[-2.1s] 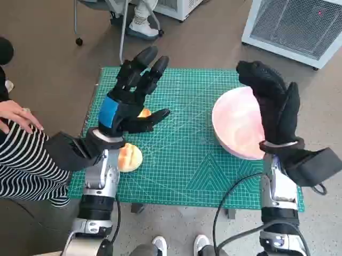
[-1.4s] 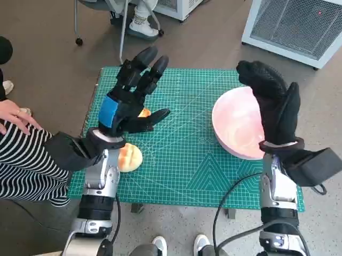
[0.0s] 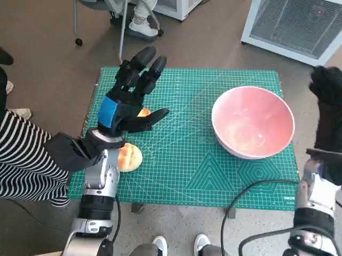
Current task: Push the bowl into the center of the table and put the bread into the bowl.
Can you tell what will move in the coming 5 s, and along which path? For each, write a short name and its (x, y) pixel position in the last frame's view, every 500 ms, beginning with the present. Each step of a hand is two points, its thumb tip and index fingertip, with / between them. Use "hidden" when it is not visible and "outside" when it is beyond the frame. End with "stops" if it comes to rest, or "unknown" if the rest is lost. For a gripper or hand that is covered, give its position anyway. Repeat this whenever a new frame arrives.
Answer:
pink bowl: (253, 123) (253, 123) (253, 123) (246, 123) (218, 124) (199, 124) (191, 123) stops
hand on the left: (168, 111)/(153, 49) (168, 112)/(154, 50) (166, 113)/(152, 50) (161, 112)/(146, 50) (154, 111)/(136, 49) (152, 112)/(133, 52) (151, 113)/(131, 53) (154, 114)/(133, 54) (162, 114)/(143, 51) (165, 109)/(150, 43) (160, 106)/(149, 37)
hand on the right: (341, 91)/(332, 68) (341, 103)/(339, 89) (338, 107)/(324, 98) (320, 105)/(296, 98) (292, 92)/(268, 86) (276, 83)/(250, 78) (271, 75)/(245, 69) (282, 63)/(252, 54) (288, 62)/(254, 46) (284, 77)/(247, 57) (281, 86)/(242, 64)

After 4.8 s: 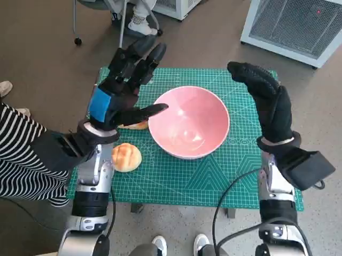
oblong bread loaf: (131, 117) (131, 117) (131, 117) (131, 117) (131, 117) (131, 117) (131, 118) (130, 120) (128, 118) (122, 96) (116, 74)
hand on the left: (167, 106)/(154, 37) (146, 105)/(140, 36) (111, 92)/(110, 38) (111, 102)/(121, 58) (120, 115)/(133, 78) (126, 128)/(140, 94) (128, 135)/(140, 104) (130, 135)/(139, 108) (129, 132)/(138, 107) (121, 110)/(132, 83) (113, 88)/(126, 59)
hand on the right: (282, 86)/(243, 64) (278, 86)/(239, 64) (277, 87)/(239, 65) (276, 88)/(239, 67) (278, 87)/(241, 67) (280, 87)/(243, 66) (281, 89)/(244, 67) (281, 90)/(244, 68) (282, 91)/(245, 70) stops

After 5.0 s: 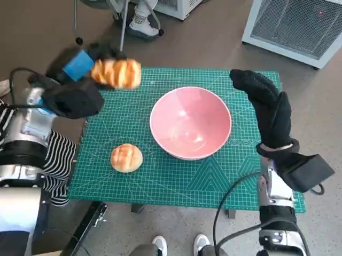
oblong bread loaf: (116, 74) (146, 55) (189, 88) (194, 117) (192, 129) stops
hand on the left: (113, 88)/(126, 59) (141, 73)/(159, 36) (178, 101)/(204, 73) (183, 126)/(209, 102) (178, 127)/(211, 89) (147, 124)/(181, 75) (116, 139)/(148, 89) (103, 159)/(136, 113) (110, 170)/(142, 129) (120, 170)/(150, 134) (122, 169)/(148, 140)
hand on the right: (283, 92)/(246, 71) (284, 93)/(247, 72) (284, 94)/(246, 74) (289, 98)/(252, 76) (290, 99)/(254, 76) (290, 98)/(254, 76) (287, 99)/(250, 77) (286, 99)/(249, 77) (286, 99)/(249, 77) (288, 98)/(251, 77) (289, 99)/(252, 78)

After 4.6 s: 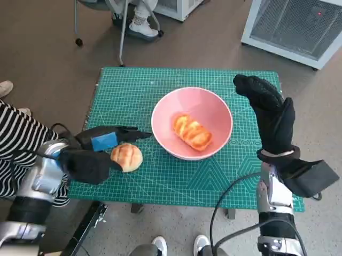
round bread bun: (126, 157) (125, 157) (123, 157) (121, 156) (119, 151) (120, 132) (144, 112) (165, 98) (172, 104) (178, 111) (184, 116)
hand on the left: (122, 170)/(152, 134) (122, 169)/(147, 141) (122, 168)/(142, 147) (121, 167)/(137, 154) (119, 161)/(135, 148) (120, 146)/(138, 131) (144, 128)/(164, 112) (164, 114)/(187, 97) (170, 118)/(198, 97) (177, 122)/(209, 96) (183, 123)/(218, 89)
hand on the right: (289, 98)/(251, 77) (289, 99)/(252, 78) (289, 100)/(252, 79) (290, 101)/(253, 79) (290, 101)/(253, 79) (290, 101)/(253, 79) (290, 101)/(253, 80) (291, 102)/(254, 81) (295, 102)/(258, 80) (299, 102)/(262, 79) (305, 101)/(267, 77)

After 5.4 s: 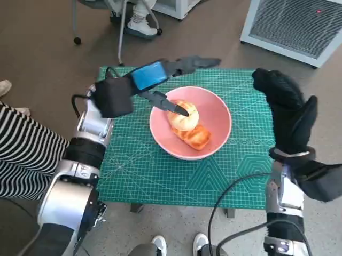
hand on the left: (188, 115)/(220, 61) (173, 100)/(166, 23) (170, 102)/(155, 27) (171, 104)/(157, 29) (172, 105)/(159, 32) (173, 105)/(161, 32) (173, 105)/(161, 33) (173, 106)/(162, 34) stops
hand on the right: (314, 97)/(274, 71) (316, 87)/(275, 60) (316, 77)/(274, 49) (315, 71)/(273, 45) (314, 66)/(271, 41) (314, 65)/(271, 40) (314, 66)/(272, 41) (313, 66)/(271, 43) (311, 67)/(270, 44) (309, 69)/(269, 46) (308, 69)/(268, 46)

